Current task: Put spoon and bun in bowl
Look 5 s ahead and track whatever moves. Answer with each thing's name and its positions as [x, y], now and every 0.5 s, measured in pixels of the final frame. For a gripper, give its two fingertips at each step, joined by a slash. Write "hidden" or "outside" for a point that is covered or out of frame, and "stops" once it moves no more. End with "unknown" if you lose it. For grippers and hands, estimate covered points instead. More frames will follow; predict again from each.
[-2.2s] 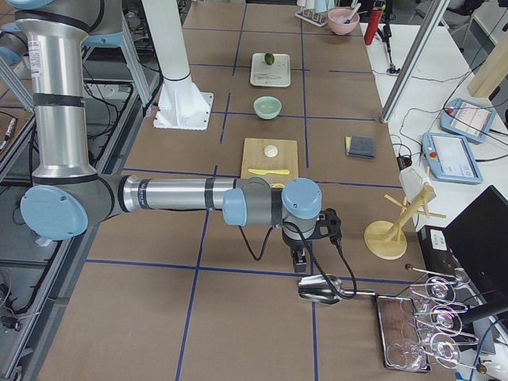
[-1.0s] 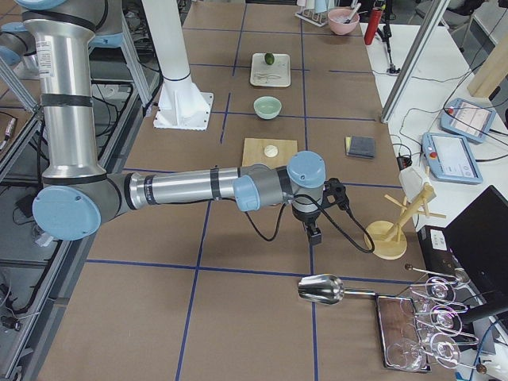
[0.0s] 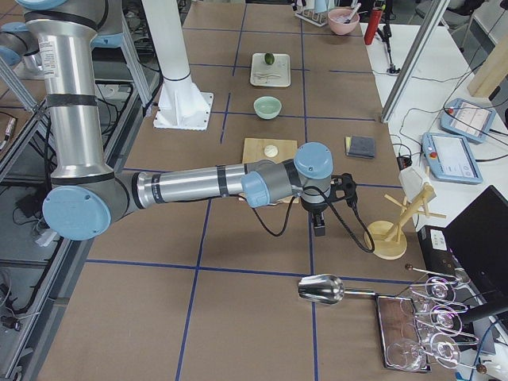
white spoon: [268, 76] [268, 76] [268, 76] [268, 76] [268, 76] [268, 76] [268, 76] [268, 78] [271, 84] [272, 91] [273, 99]
robot's left gripper: [303, 8]/[294, 13] [297, 36]/[289, 41] [286, 56]/[282, 64] [278, 69]/[276, 77] [276, 73]/[275, 79] [275, 74]/[274, 80] [274, 77]/[274, 79] [275, 77]/[275, 79] [279, 83]/[279, 84] [281, 93]/[282, 95] [277, 98]/[278, 100]

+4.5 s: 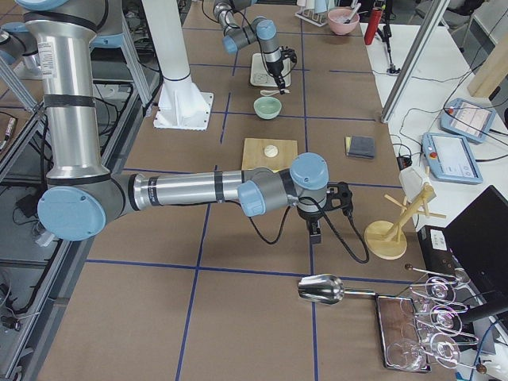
white spoon: [271, 92] [273, 100] [275, 105] stops
robot's left gripper: [281, 93]/[282, 95] [277, 99]/[278, 100] [275, 93]/[277, 101] [289, 68]/[285, 78] [316, 22]/[307, 32] outside outside stops
robot's right gripper: [310, 211]/[314, 237] [310, 211]/[314, 237] [310, 210]/[315, 237] [311, 205]/[316, 231] [310, 197]/[318, 223] [309, 189]/[318, 214] [304, 157]/[312, 179] [289, 135]/[294, 151] [279, 138]/[283, 151] [272, 143]/[276, 155] [269, 148]/[271, 153]

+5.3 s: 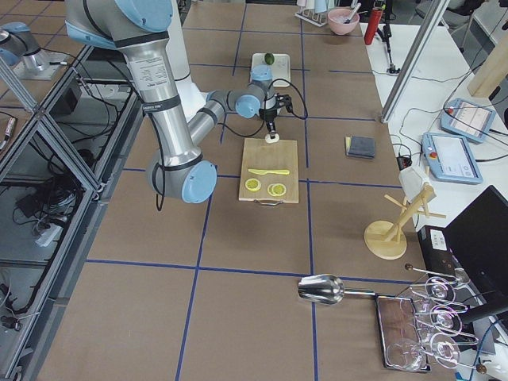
round white bun: [272, 137] [271, 127] [270, 116] hidden hidden hidden hidden [265, 107] stops
robot's right gripper: [272, 137]/[272, 139] [271, 107]/[271, 108] [268, 105]/[268, 108] [270, 97]/[271, 107] [294, 100]/[299, 113] [320, 134]/[333, 149] [312, 199]/[325, 221] [288, 238]/[295, 266] [284, 240]/[290, 268] stops

